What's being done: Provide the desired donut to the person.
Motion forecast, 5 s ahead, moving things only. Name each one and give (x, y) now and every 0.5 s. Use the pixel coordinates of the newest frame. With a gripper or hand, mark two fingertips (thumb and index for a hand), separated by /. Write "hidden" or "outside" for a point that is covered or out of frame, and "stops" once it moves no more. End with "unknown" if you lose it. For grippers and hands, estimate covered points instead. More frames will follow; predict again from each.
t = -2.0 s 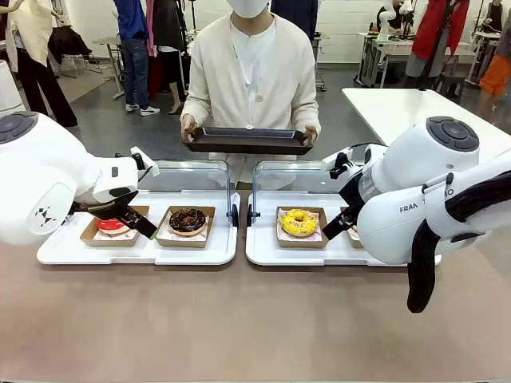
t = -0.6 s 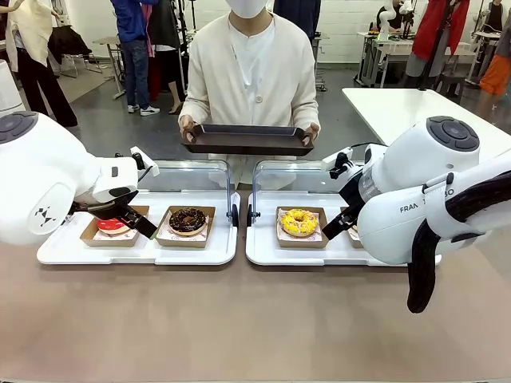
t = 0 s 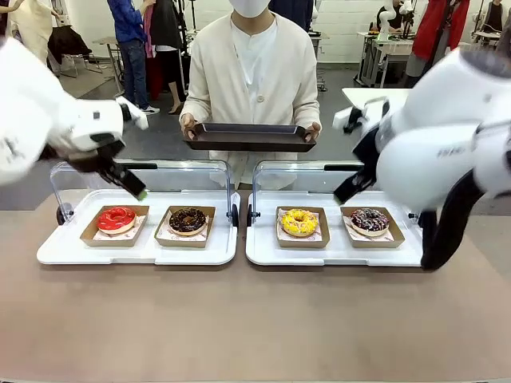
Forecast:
black serving tray: (250, 137) (252, 138) (257, 138) (261, 139) (261, 139) (256, 137) (252, 132) (250, 130) (248, 125) (245, 123) (241, 125)
hand on the left: (184, 132)/(192, 138) (187, 132)/(195, 140) (193, 131)/(200, 138) (197, 130)/(204, 138) (198, 129)/(205, 139) (193, 128)/(200, 137) (188, 126)/(196, 134) (185, 124)/(193, 132) (159, 99)/(161, 124) (108, 116)/(91, 139) (98, 123)/(86, 150)
hand on the right: (315, 132)/(307, 140) (318, 133)/(308, 143) (322, 135)/(314, 143) (325, 136)/(318, 145) (325, 137)/(317, 145) (320, 134)/(313, 142) (317, 128)/(309, 137) (315, 125)/(307, 134) (314, 122)/(306, 130) (309, 121)/(302, 130) (305, 122)/(298, 131)
robot's left gripper: (143, 198)/(116, 181) (118, 143)/(87, 127) (118, 146)/(87, 130) (123, 146)/(97, 138) (81, 129)/(83, 124) (7, 135)/(24, 122) outside/(10, 140) outside stops
robot's right gripper: (367, 184)/(338, 201) (393, 113)/(360, 129) (394, 112)/(361, 128) (397, 124)/(367, 130) (424, 122)/(425, 122) (498, 133)/outside outside outside stops

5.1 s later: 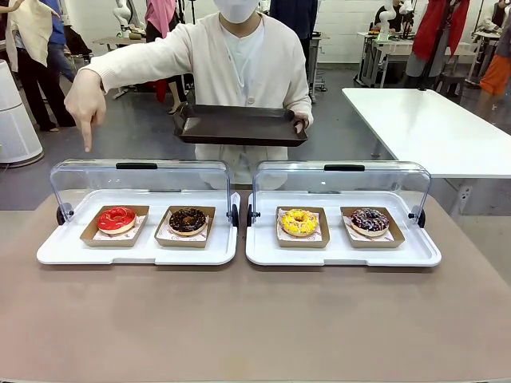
hand on the left: (98, 124)/(88, 152) (98, 124)/(87, 152) (96, 121)/(85, 148) (96, 122)/(87, 150) (103, 120)/(95, 148) (109, 120)/(101, 147) stops
robot's left gripper: outside outside outside outside/(31, 173) (62, 248)/(85, 216) (70, 256)/(91, 228) (72, 256)/(92, 228) (74, 255)/(94, 228) (81, 245)/(100, 221) (78, 250)/(97, 227) (82, 252)/(97, 233)

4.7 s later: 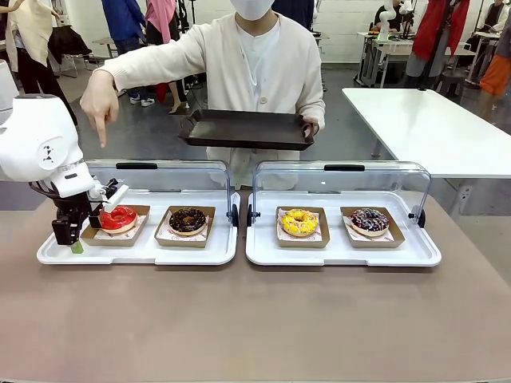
red glazed donut in a paper box: (116, 225) (117, 225) (117, 225) (117, 225) (97, 223) (74, 196) (59, 145) (62, 125) stops
black serving tray: (246, 130) (246, 130) (246, 130) (247, 130) (248, 130) (248, 131) (246, 134) (245, 133) (242, 132) (235, 142) (232, 146)
hand on the left: (113, 120)/(103, 148) (113, 121)/(103, 148) (113, 122)/(103, 148) (113, 122)/(104, 148) (117, 117)/(106, 139) (142, 117)/(135, 135) (180, 122)/(179, 138) (186, 119)/(181, 134) (177, 117)/(172, 133) (164, 126)/(160, 143) (161, 128)/(157, 146)
hand on the right: (313, 126)/(305, 136) (313, 126)/(305, 136) (313, 126)/(305, 136) (313, 126)/(306, 136) (314, 126)/(307, 136) (315, 126)/(307, 137) (314, 128)/(306, 139) (314, 127)/(307, 139) (318, 123)/(311, 137) (314, 126)/(311, 148) (309, 127)/(310, 152)
robot's left gripper: (79, 252)/(97, 229) (84, 250)/(96, 235) (87, 249)/(95, 238) (91, 244)/(91, 244) (80, 239)/(80, 238) (31, 218)/(32, 218) (10, 155)/(11, 154) (19, 140)/(19, 139) stops

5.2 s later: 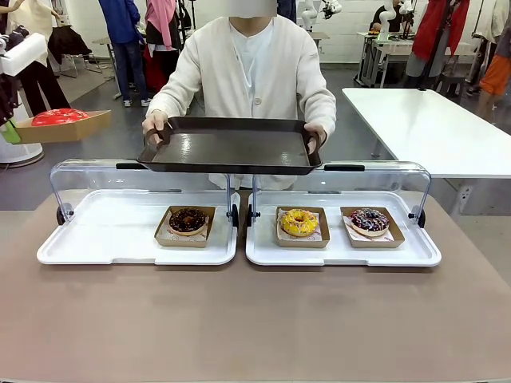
red glazed donut in a paper box: (61, 126) (61, 126) (61, 127) (105, 73) (166, 87) (185, 113) (189, 131) (187, 134) (184, 137) (184, 137) (185, 133)
black serving tray: (232, 146) (229, 145) (227, 146) (227, 147) (226, 144) (225, 143) (224, 142) (222, 144) (220, 145) (220, 144) (223, 140)
hand on the left: (161, 128)/(157, 145) (158, 128)/(155, 144) (157, 127)/(152, 144) (153, 125)/(152, 144) (151, 123)/(151, 142) (148, 123)/(149, 141) (146, 124)/(148, 141) (145, 125)/(147, 142) (144, 126)/(146, 142) (145, 125)/(146, 142) (147, 122)/(148, 140)
hand on the right: (308, 127)/(310, 152) (309, 130)/(308, 152) (311, 128)/(306, 153) (311, 129)/(307, 154) (310, 127)/(306, 151) (309, 126)/(304, 150) (308, 126)/(303, 149) (306, 127)/(301, 149) (303, 127)/(299, 149) (302, 126)/(298, 148) (303, 121)/(299, 144)
robot's left gripper: (16, 141)/(17, 141) (16, 141)/(17, 141) (17, 140)/(17, 140) (57, 88)/(57, 88) (137, 94)/(137, 94) (162, 123)/(162, 122) (156, 144)/(169, 128) (156, 142)/(170, 124) (153, 143)/(169, 125) (128, 149)/(149, 132) (50, 184)/(82, 161)

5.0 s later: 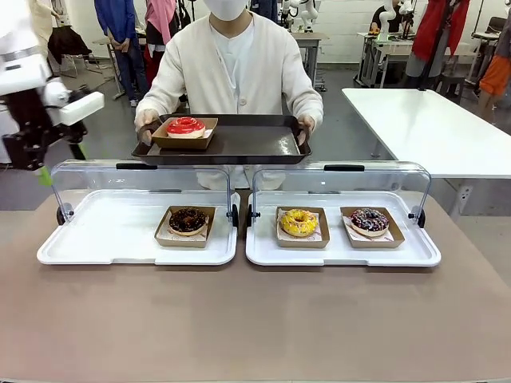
red glazed donut in a paper box: (185, 133) (201, 128) (214, 127) (218, 129) (220, 129) (220, 129) (220, 128) (217, 128) (216, 127) (213, 125) (206, 127)
black serving tray: (223, 140) (234, 134) (244, 132) (249, 134) (250, 135) (249, 134) (249, 133) (247, 132) (246, 132) (241, 131) (234, 132)
hand on the left: (147, 122)/(148, 140) (166, 120)/(168, 136) (181, 119)/(184, 134) (187, 121)/(190, 135) (188, 121)/(191, 136) (187, 121)/(190, 136) (187, 120)/(190, 135) (185, 121)/(189, 135) (184, 120)/(188, 134) (184, 117)/(184, 132) (176, 120)/(178, 135)
hand on the right: (303, 121)/(299, 144) (305, 120)/(300, 138) (308, 121)/(303, 136) (311, 122)/(307, 138) (311, 123)/(307, 139) (311, 122)/(307, 138) (311, 121)/(307, 137) (315, 121)/(315, 143) (322, 93)/(327, 113) (312, 138)/(303, 160) (313, 139)/(304, 160)
robot's left gripper: (50, 184)/(82, 161) (30, 197)/(62, 172) (34, 195)/(66, 170) (40, 172)/(65, 147) outside/(24, 155) outside stops

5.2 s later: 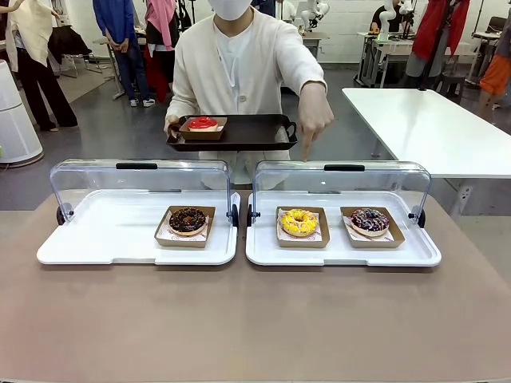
red glazed donut in a paper box: (203, 128) (200, 128) (204, 128) (211, 126) (214, 126) stops
black serving tray: (232, 132) (230, 133) (232, 132) (239, 132) (242, 132) stops
hand on the left: (173, 120)/(175, 136) (170, 121)/(172, 136) (173, 120)/(175, 136) (180, 118)/(181, 133) (185, 117)/(185, 132) stops
robot's right gripper: outside outside (491, 154)/(505, 168) (400, 171)/(406, 194) (366, 204)/(370, 233) (365, 207)/(369, 236) (365, 207)/(369, 236) (332, 225)/(339, 252) (319, 230)/(323, 254) stops

